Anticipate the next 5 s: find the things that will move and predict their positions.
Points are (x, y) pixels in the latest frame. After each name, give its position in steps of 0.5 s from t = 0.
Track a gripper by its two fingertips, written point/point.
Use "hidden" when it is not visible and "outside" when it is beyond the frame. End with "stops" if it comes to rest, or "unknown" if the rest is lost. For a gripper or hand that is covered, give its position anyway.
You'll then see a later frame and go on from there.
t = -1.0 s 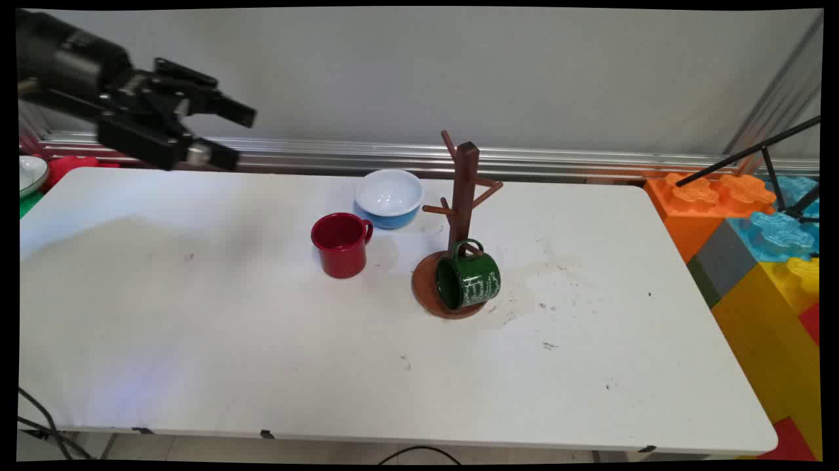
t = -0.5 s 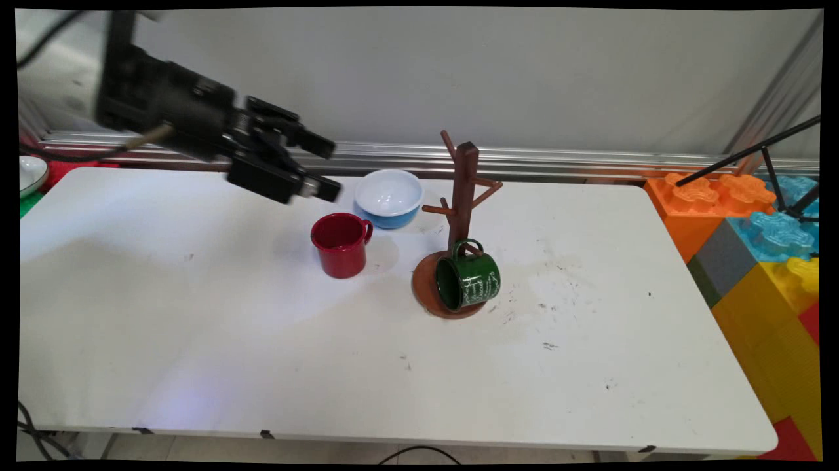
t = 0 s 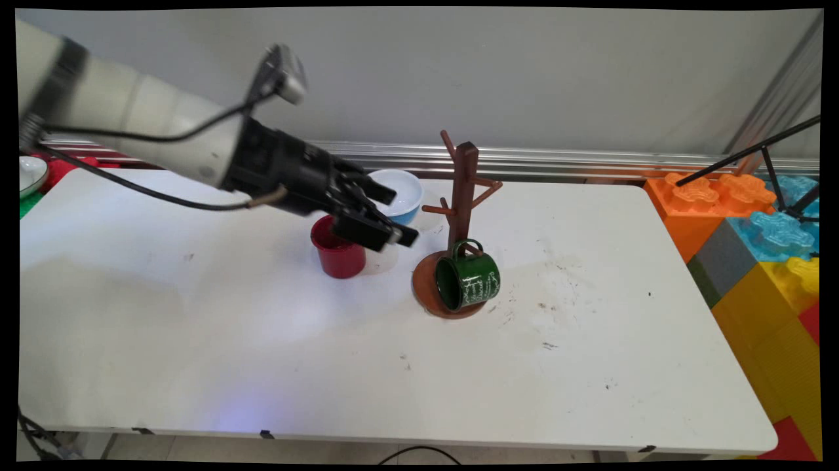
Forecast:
black robot gripper: (416, 238)/(393, 198) (442, 263)/(422, 233) (464, 284)/(448, 262) (472, 295)/(458, 273) (480, 301)/(465, 279) (488, 305)/(472, 281) (496, 308)/(478, 283) (498, 301)/(485, 286) (500, 297)/(489, 287) stops

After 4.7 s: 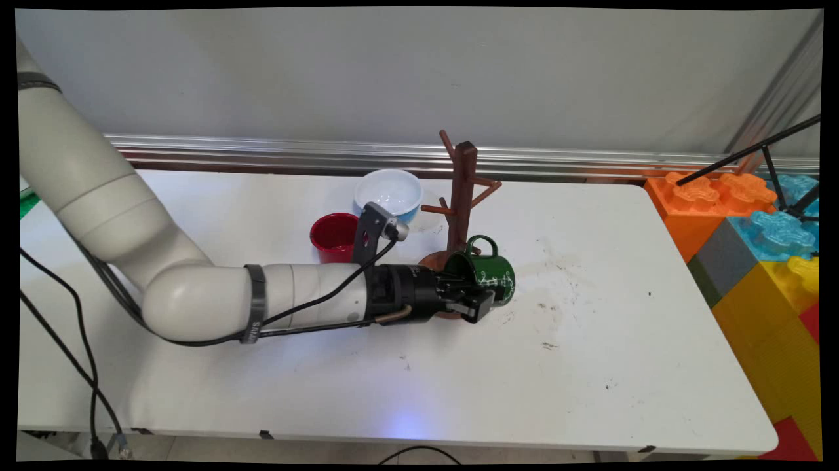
green mug with white print: (481, 277) (482, 281) (482, 284) (440, 273) (417, 255) (406, 240) (388, 236) (353, 232) (325, 236) (312, 256) (314, 277)
black robot gripper: (502, 294)/(493, 285) (503, 300)/(494, 290) (503, 305)/(494, 294) (459, 294)/(451, 284) (431, 281)/(426, 271) (413, 274)/(410, 264) (387, 275)/(388, 264) (348, 268)/(351, 258) (321, 271)/(324, 262) (304, 289)/(308, 280) (306, 308)/(310, 299)

